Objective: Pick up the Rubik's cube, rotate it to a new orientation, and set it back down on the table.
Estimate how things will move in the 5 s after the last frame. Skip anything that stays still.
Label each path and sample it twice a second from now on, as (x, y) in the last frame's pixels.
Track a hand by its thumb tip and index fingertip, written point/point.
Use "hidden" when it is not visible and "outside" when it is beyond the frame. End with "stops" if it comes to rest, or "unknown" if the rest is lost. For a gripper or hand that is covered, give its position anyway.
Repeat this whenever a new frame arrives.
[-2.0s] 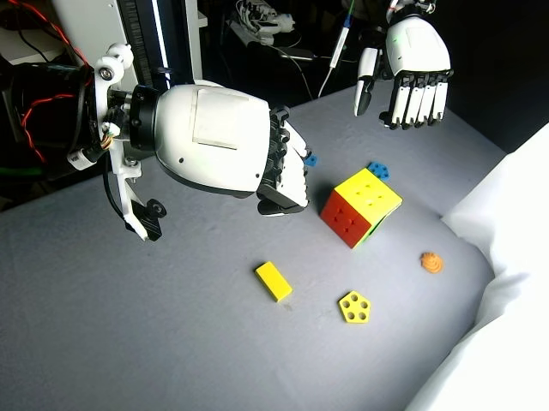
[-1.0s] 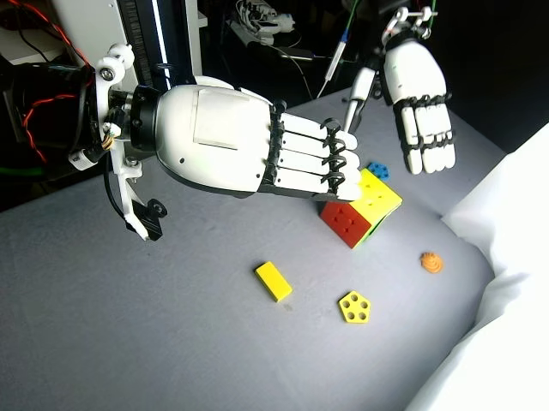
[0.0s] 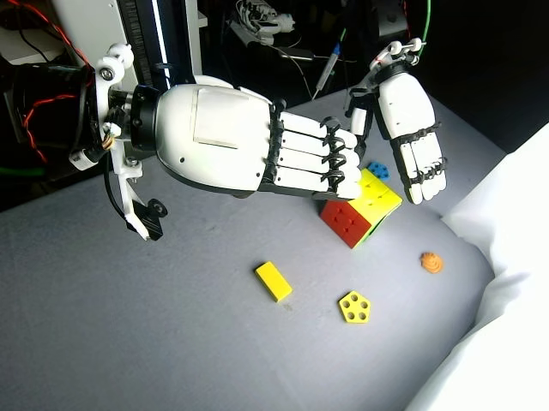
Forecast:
Rubik's cube: (361, 208) (361, 208) (361, 208) (361, 208) (361, 208) (361, 208) (361, 209) (357, 207) (351, 205) (352, 198) (356, 188)
left robot hand: (274, 107)/(356, 142) (273, 106)/(356, 141) (271, 105)/(355, 140) (270, 105)/(355, 139) (270, 105)/(355, 139) (270, 105)/(355, 139) (270, 105)/(355, 138) (270, 105)/(355, 137) (270, 103)/(356, 135) (271, 100)/(358, 131) (269, 98)/(357, 131)
right robot hand: (354, 159)/(416, 203) (347, 164)/(407, 209) (347, 170)/(408, 214) (342, 180)/(399, 229) (343, 182)/(401, 231) (344, 183)/(402, 233) (344, 184)/(402, 234) (341, 181)/(395, 232) (336, 177)/(384, 226) (335, 166)/(383, 218) (338, 154)/(391, 212)

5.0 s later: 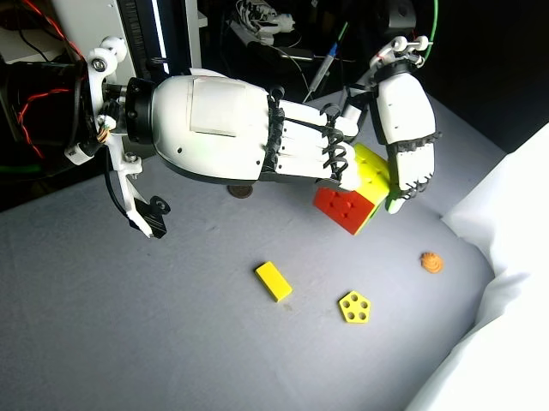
Rubik's cube: (356, 188) (360, 182) (364, 182) (365, 181) (365, 181) (365, 181) (365, 180) (367, 179) (370, 179) (372, 178) (375, 177)
left robot hand: (269, 98)/(357, 131) (264, 103)/(344, 132) (267, 112)/(338, 138) (285, 122)/(347, 146) (294, 126)/(354, 153) (297, 129)/(356, 156) (296, 131)/(355, 159) (291, 134)/(348, 161) (291, 136)/(348, 163) (292, 139)/(347, 166) (287, 144)/(335, 175)
right robot hand: (338, 154)/(391, 212) (338, 152)/(399, 205) (339, 152)/(403, 205) (340, 151)/(405, 204) (341, 151)/(406, 204) (341, 151)/(406, 204) (341, 151)/(405, 204) (341, 151)/(406, 204) (343, 152)/(409, 203) (344, 153)/(412, 202) (347, 155)/(415, 201)

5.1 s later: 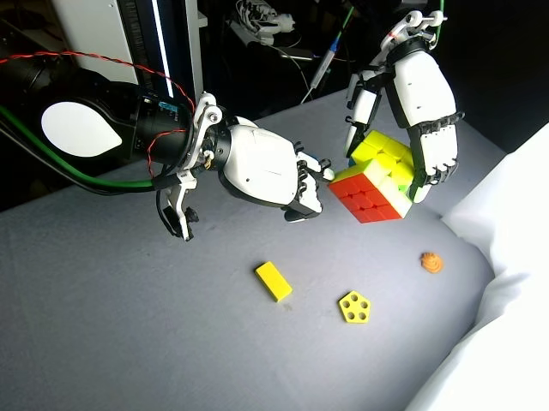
Rubik's cube: (376, 176) (379, 176) (383, 176) (382, 177) (375, 179) (369, 181) (361, 183) (350, 185) (338, 187) (333, 189) (333, 191)
left robot hand: (286, 146)/(333, 176) (289, 144)/(341, 174) (292, 147)/(343, 177) (291, 153)/(339, 187) (286, 161)/(335, 200) (280, 169)/(331, 212) (280, 169)/(334, 214) (288, 155)/(347, 198) (295, 142)/(361, 182) (298, 136)/(366, 174) (298, 135)/(366, 173)
right robot hand: (347, 155)/(416, 201) (350, 156)/(420, 200) (353, 157)/(425, 199) (353, 157)/(424, 200) (346, 157)/(416, 202) (340, 157)/(407, 204) (333, 158)/(397, 205) (326, 162)/(383, 207) (319, 165)/(369, 208) (315, 167)/(369, 211) (310, 163)/(373, 214)

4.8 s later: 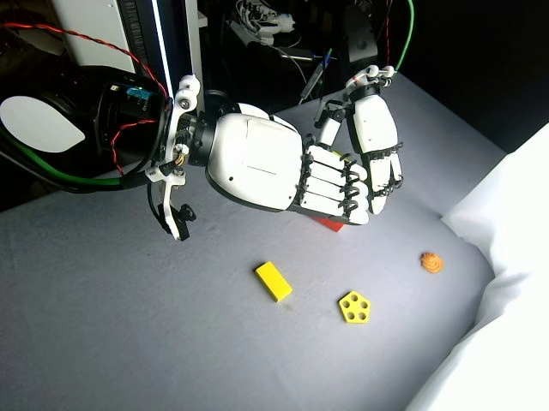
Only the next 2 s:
left robot hand: (298, 136)/(366, 175) (298, 134)/(365, 170) (297, 134)/(353, 171) (295, 135)/(341, 173) (294, 135)/(331, 174)
right robot hand: (314, 166)/(376, 213) (305, 159)/(370, 214) (309, 149)/(364, 197) (314, 138)/(359, 180) (317, 130)/(354, 166)

